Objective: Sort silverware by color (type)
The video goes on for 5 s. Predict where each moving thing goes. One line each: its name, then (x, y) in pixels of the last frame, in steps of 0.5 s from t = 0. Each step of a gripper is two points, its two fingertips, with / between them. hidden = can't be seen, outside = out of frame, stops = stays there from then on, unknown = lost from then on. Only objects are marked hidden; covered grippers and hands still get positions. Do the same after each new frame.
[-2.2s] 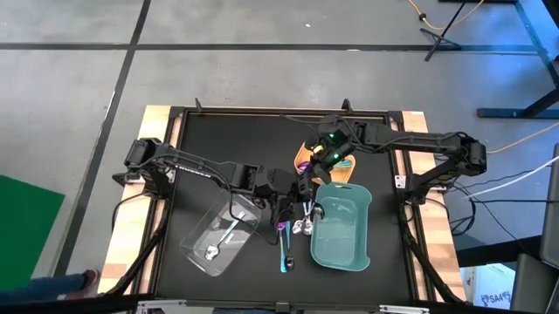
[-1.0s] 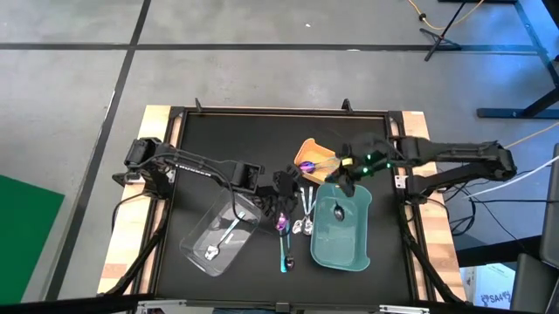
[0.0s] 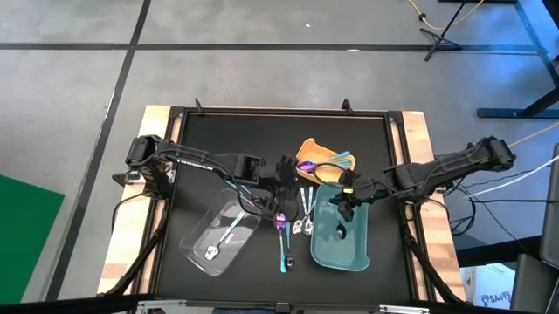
black spoon with teal handle: (335, 217) (336, 220) (341, 227) (342, 228) (342, 228) (341, 229) stops
left gripper: (288, 188)/(292, 160) (288, 188)/(292, 160) (288, 188)/(292, 160) (288, 188)/(292, 160) (288, 188)/(292, 160) (289, 192)/(295, 165) (290, 196)/(300, 171) (292, 200)/(305, 176) (291, 199)/(308, 181) (290, 197)/(312, 185) (291, 196)/(313, 186)
right gripper: (329, 205)/(334, 203) (329, 208)/(334, 206) (331, 213)/(335, 210) (332, 215)/(336, 212) (331, 215)/(337, 210) (333, 212)/(339, 205) (336, 208)/(342, 198) (339, 204)/(344, 192) (339, 197)/(345, 184) (339, 190)/(345, 175) (339, 188)/(345, 174)

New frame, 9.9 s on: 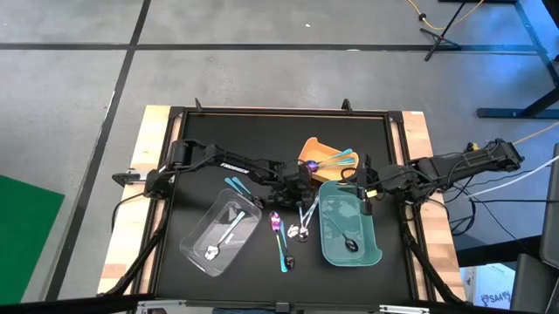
silver spoon: (308, 220) (307, 220) (305, 221) (302, 221) (304, 222) (308, 225) (315, 225) (309, 216) (284, 192) (251, 197) (232, 214)
left gripper: (296, 207)/(314, 200) (296, 209)/(314, 202) (297, 211)/(314, 204) (299, 211)/(314, 205) (304, 212)/(314, 207) (310, 214)/(316, 212) (318, 214)/(322, 214) (311, 205)/(315, 206) (286, 182)/(290, 184) (256, 190)/(259, 193) (240, 208)/(242, 212)

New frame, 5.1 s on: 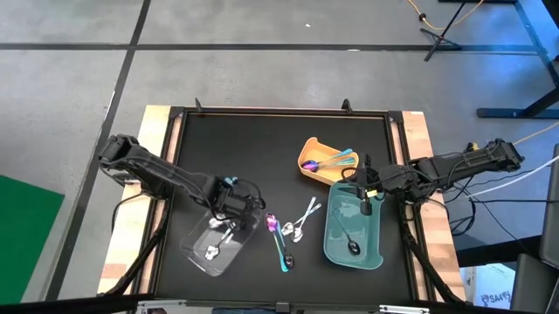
right gripper: (339, 188)/(345, 174) (337, 188)/(341, 177) (336, 188)/(338, 179) (336, 188)/(337, 180) (335, 191)/(333, 177) (319, 197)/(317, 179) (300, 204)/(297, 187) (297, 208)/(295, 194) (305, 213)/(299, 200) (311, 215)/(301, 204) (312, 215)/(302, 206)

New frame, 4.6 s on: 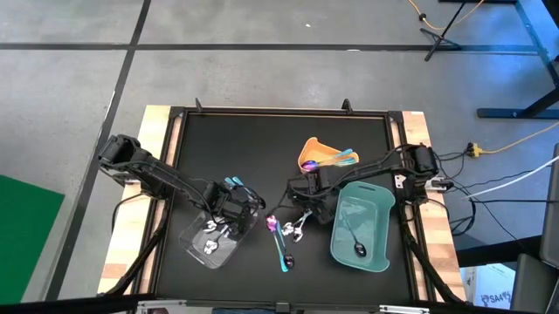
silver spoon: (304, 221) (304, 220) (303, 220) (294, 211) (294, 211) (295, 211) (295, 209) (290, 209) (284, 209) (276, 206) (264, 200)
silver spoon: (300, 220) (300, 220) (300, 220) (295, 208) stops
left gripper: (231, 208)/(240, 222) (231, 208)/(240, 222) (231, 208)/(240, 222) (231, 208)/(240, 222) (231, 207)/(241, 221) (229, 201)/(237, 218) (229, 199)/(235, 215) (234, 196)/(239, 213) (238, 193)/(242, 211) (244, 190)/(247, 209) (251, 187)/(253, 206)
right gripper: (312, 215)/(301, 205) (312, 215)/(302, 206) (310, 213)/(303, 208) (307, 210)/(305, 206) (307, 210)/(305, 206) (307, 211)/(306, 207) (304, 210)/(304, 206) (299, 211)/(299, 206) (294, 211)/(294, 207) (285, 206)/(284, 202) (271, 195)/(268, 191)

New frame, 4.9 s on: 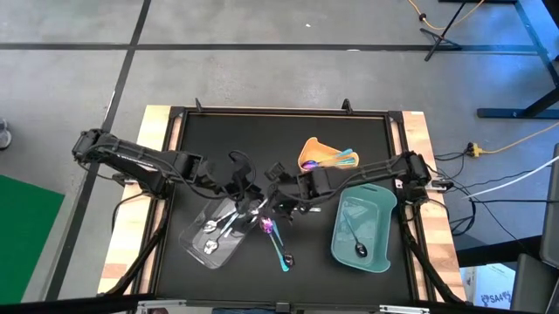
silver spoon: (266, 201) (259, 200) (258, 201) (258, 205) (250, 208) (246, 208) (245, 207) (245, 207) (246, 205) (240, 205) (231, 212)
left gripper: (251, 187)/(253, 206) (251, 187)/(254, 206) (251, 188)/(254, 206) (249, 191)/(252, 209) (248, 191)/(253, 207) (247, 192)/(253, 206) (248, 196)/(252, 203) (249, 199)/(252, 202) (249, 198)/(252, 201) (244, 197)/(248, 201) (236, 205)/(239, 208)
right gripper: (273, 195)/(269, 192) (267, 193)/(263, 190) (265, 193)/(262, 190) (264, 197)/(260, 194) (259, 198)/(255, 195) (257, 197)/(253, 194) (256, 197)/(252, 194) (257, 197)/(253, 194) (264, 201)/(256, 189) (284, 203)/(276, 188) (294, 203)/(286, 187)

